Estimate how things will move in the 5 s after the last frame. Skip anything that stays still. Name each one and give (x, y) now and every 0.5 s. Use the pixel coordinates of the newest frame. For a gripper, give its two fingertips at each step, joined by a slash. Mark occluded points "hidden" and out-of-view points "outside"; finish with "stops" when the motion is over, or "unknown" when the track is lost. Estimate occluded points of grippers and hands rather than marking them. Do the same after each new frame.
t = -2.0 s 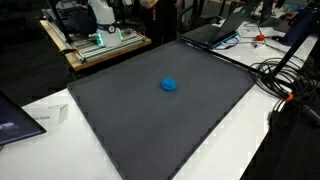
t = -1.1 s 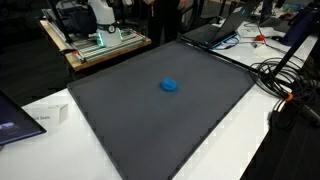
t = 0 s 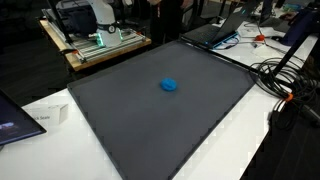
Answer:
gripper: outside (153, 11)/(166, 6) (165, 29)/(177, 23) (170, 49)/(182, 41) (174, 56)/(185, 48) (174, 56)/(185, 48) (175, 56)/(185, 48) (177, 57)/(188, 50) (177, 60)/(188, 54) (181, 69)/(192, 64) (181, 79)/(192, 75)

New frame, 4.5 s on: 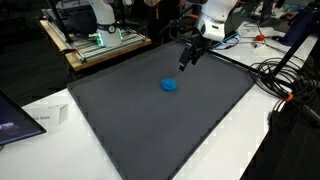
gripper: (181, 70)/(192, 65) (181, 80)/(192, 76) (184, 81)/(194, 79) (183, 75)/(193, 77) (179, 72)/(190, 72) (171, 66)/(183, 66) (164, 69)/(174, 64) (164, 73)/(169, 64) (166, 74)/(169, 61) (155, 71)/(158, 54) (166, 70)/(170, 52)

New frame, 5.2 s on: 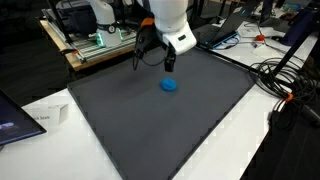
gripper: (170, 71)/(175, 54) (173, 75)/(182, 61) (172, 75)/(183, 62) (173, 78)/(185, 67) (171, 87)/(182, 78) (169, 90)/(178, 82) (171, 88)/(175, 85) (172, 87)/(174, 85) (170, 86)/(177, 80) (173, 80)/(183, 73) (178, 70)/(188, 67)

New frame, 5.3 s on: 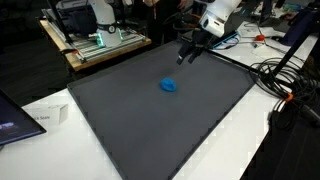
gripper: (179, 64)/(189, 63) (182, 54)/(194, 56) (188, 53)/(200, 58) (191, 57)/(202, 62) (188, 69)/(200, 70) (177, 79)/(189, 75) (179, 80)/(192, 72) (179, 87)/(193, 76) (181, 92)/(194, 78) (178, 98)/(191, 84) (172, 102)/(185, 88)

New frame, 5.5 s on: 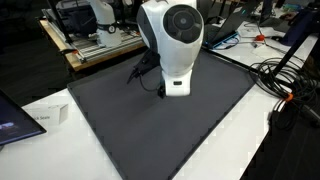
gripper: (165, 95)/(178, 81) (158, 91)/(173, 78) (149, 88)/(163, 76) (143, 77)/(156, 65) (146, 61)/(159, 50) (154, 53)/(168, 45) (155, 54)/(168, 46) (156, 57)/(169, 49) (154, 60)/(169, 53) (166, 56)/(180, 49) (167, 65)/(180, 59)

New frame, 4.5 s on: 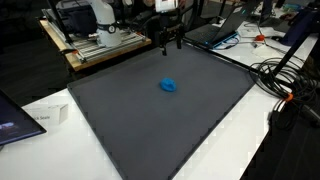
gripper: (166, 55)/(179, 49) (167, 64)/(180, 58) (167, 75)/(178, 68) (166, 83)/(172, 74) (168, 85)/(169, 75) (169, 87)/(169, 77) (170, 87)/(170, 82) (171, 85)/(171, 83) (169, 88)/(169, 81) (167, 85)/(169, 75) (167, 70)/(173, 61)

